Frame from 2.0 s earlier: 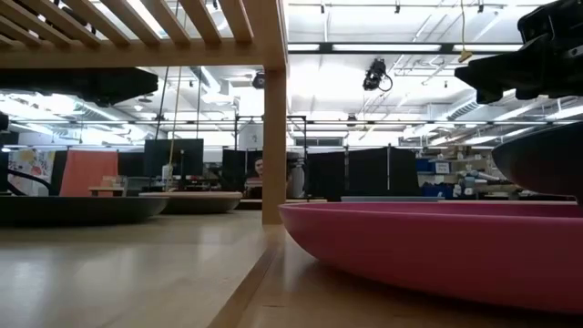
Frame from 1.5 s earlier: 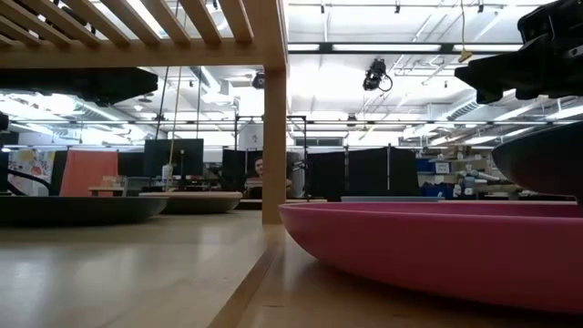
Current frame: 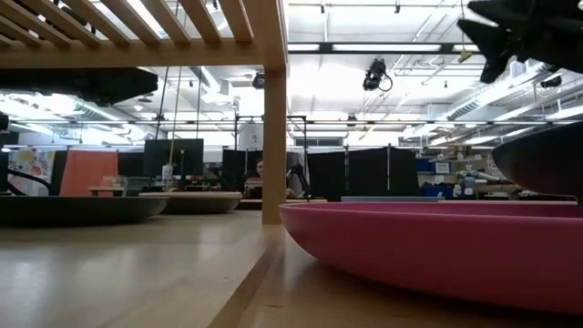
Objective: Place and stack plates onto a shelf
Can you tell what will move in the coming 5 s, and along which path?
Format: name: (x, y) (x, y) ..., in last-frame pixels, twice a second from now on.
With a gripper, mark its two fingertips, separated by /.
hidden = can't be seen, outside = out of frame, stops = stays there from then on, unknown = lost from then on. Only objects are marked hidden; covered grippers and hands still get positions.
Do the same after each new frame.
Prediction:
blue-grey plate: (393, 203) (393, 203) (393, 203) (393, 203) (393, 203) (393, 203) (395, 203) (399, 203) (392, 200) (372, 186) (332, 153)
robot's left gripper: (156, 92)/(156, 86) (156, 92)/(156, 86) (156, 92)/(156, 86) (156, 92)/(156, 86) (156, 92)/(156, 86) (156, 92)/(156, 86) (156, 92)/(156, 86) (156, 93)/(156, 87) (156, 93)/(156, 87) (156, 92)/(157, 81) (153, 61)/(151, 41)
robot's right gripper: (463, 11)/(454, 27) (439, 6)/(434, 21) (395, 66)/(399, 73) (383, 120)/(386, 123) (384, 160)/(386, 161) (389, 196)/(391, 193) (393, 216)/(395, 212) (391, 214)/(392, 212) (387, 210)/(387, 209) (357, 186)/(357, 185) (320, 143)/(320, 142)

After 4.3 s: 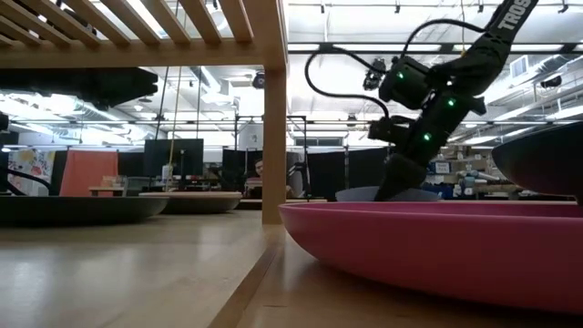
blue-grey plate: (388, 199) (348, 166) (311, 134) (292, 109) (280, 96) (271, 81) (268, 78) (263, 78) (257, 77) (249, 85) (242, 77)
robot's left gripper: (156, 94)/(156, 86) (155, 71)/(154, 54) (162, 53)/(163, 31) (187, 38)/(195, 20) (219, 21)/(218, 8) (232, 57)/(224, 53) (229, 66)/(219, 64) (225, 65)/(218, 63) stops
robot's right gripper: (374, 201)/(374, 200) (334, 160)/(334, 160) (310, 123)/(309, 123) (304, 105)/(303, 104) (301, 93)/(300, 93) (293, 74)/(292, 73) (291, 68)/(291, 68) (291, 68)/(291, 67) (291, 69)/(289, 67) (285, 55)/(280, 51) (285, 56)/(281, 48)

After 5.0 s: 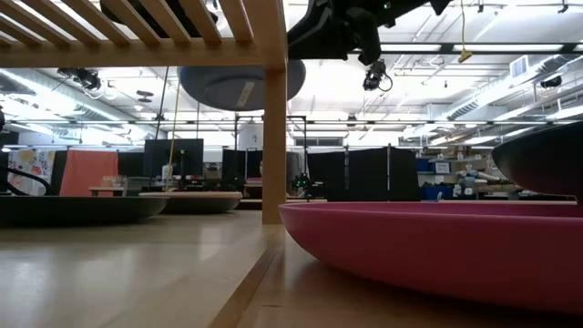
blue-grey plate: (242, 77) (242, 72) (238, 15) (194, 4) (146, 4) (137, 4) (159, 2) (169, 2) stops
robot's left gripper: (222, 61)/(221, 61) (224, 54)/(223, 54) outside outside outside outside outside outside outside outside (192, 35)/(196, 28)
robot's right gripper: (285, 56)/(281, 48) (326, 17)/(323, 11) (376, 17)/(372, 20) (373, 24)/(371, 28) stops

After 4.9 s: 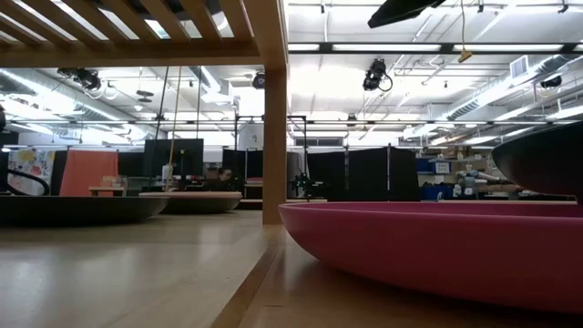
robot's left gripper: (196, 19)/(200, 10) (180, 82)/(188, 78) (164, 140)/(174, 138) (146, 146)/(158, 141) (118, 134)/(127, 128) (52, 152)/(61, 145) (43, 159)/(51, 153) (90, 163)/(98, 158) (115, 165)/(119, 160) (117, 171)/(119, 168) (106, 186)/(107, 186)
robot's right gripper: (374, 21)/(370, 27) (375, 17)/(370, 24) (375, 17)/(370, 24) (375, 17)/(370, 24) (378, 11)/(371, 20) stops

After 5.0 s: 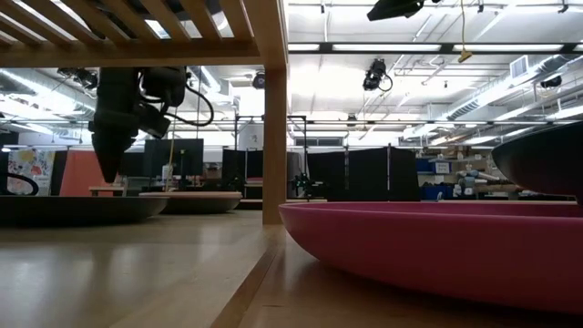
dark green plate: (73, 210) (76, 207) (80, 204) (80, 206) (77, 211) (77, 211) (77, 211) (77, 211) (93, 203) (128, 169) (162, 135)
robot's left gripper: (106, 186)/(107, 186) (98, 202)/(99, 203) (94, 206)/(94, 207) (101, 203)/(102, 201) (96, 202)/(98, 198) (97, 202)/(98, 198) (103, 210)/(102, 206) (98, 215)/(97, 214) (109, 198)/(109, 198) (134, 167)/(134, 166) (159, 130)/(160, 130)

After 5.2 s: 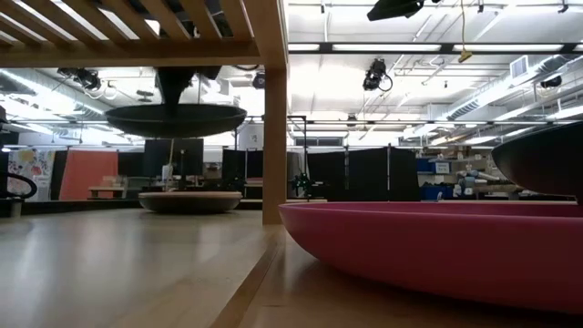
dark green plate: (176, 121) (195, 77) (199, 29) (197, 5) hidden hidden hidden hidden hidden hidden hidden
robot's left gripper: (170, 117)/(170, 117) (183, 75)/(183, 75) (182, 29)/(182, 29) outside outside outside outside outside outside outside outside

